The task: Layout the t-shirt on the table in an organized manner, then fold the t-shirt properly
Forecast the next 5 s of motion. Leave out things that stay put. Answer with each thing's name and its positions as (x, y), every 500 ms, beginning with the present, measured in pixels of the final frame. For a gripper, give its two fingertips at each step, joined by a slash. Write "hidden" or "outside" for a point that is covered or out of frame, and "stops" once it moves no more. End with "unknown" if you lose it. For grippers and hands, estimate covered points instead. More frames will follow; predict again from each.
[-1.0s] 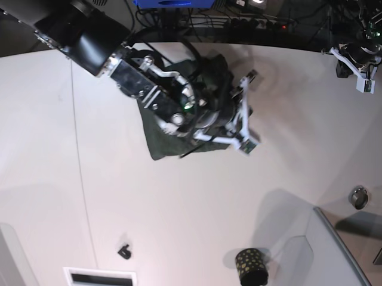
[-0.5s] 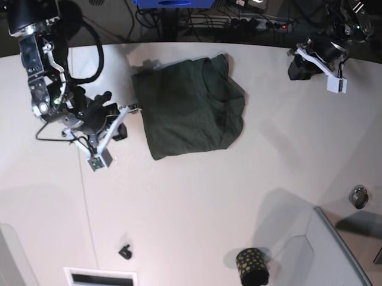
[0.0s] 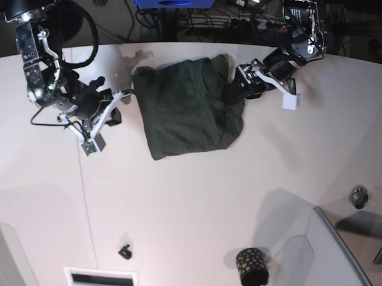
dark green t-shirt: (188, 108) (187, 109) (182, 110) (189, 109) (216, 106) (200, 114) (178, 122) (175, 120) (173, 118) (171, 117) (173, 121)
robot's left gripper: (246, 94)/(226, 99) (219, 98)/(198, 100) (202, 103)/(194, 104) (208, 116)/(205, 115) (239, 113)/(237, 110) (204, 141)/(204, 137) (180, 140)/(181, 136) (172, 133)/(172, 129) (176, 130)/(177, 126) (179, 141)/(180, 124) (179, 184)/(181, 152)
robot's right gripper: (124, 122)/(124, 122) (124, 121)/(124, 121) (121, 120)/(120, 121) (117, 120)/(117, 120) (98, 124)/(98, 124) (95, 123)/(95, 123) (75, 115)/(75, 115) (75, 113)/(75, 113) (76, 110)/(76, 110) stops

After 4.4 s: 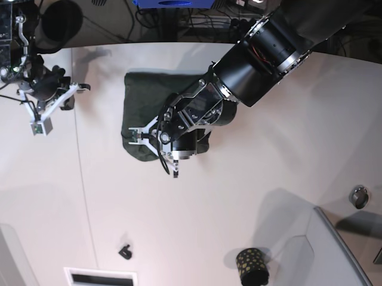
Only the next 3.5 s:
dark green t-shirt: (171, 116) (173, 120) (174, 124) stops
robot's left gripper: (178, 132)/(178, 127) (182, 168)/(184, 137) (176, 184)/(176, 151) (256, 166)/(256, 166) (300, 50)/(300, 50) (266, 1)/(266, 1) (236, 13)/(236, 13) (244, 4)/(244, 4)
robot's right gripper: (76, 110)/(76, 110) (76, 110)/(76, 110) (76, 111)/(76, 111) (82, 108)/(82, 108) (57, 45)/(57, 46) outside outside outside

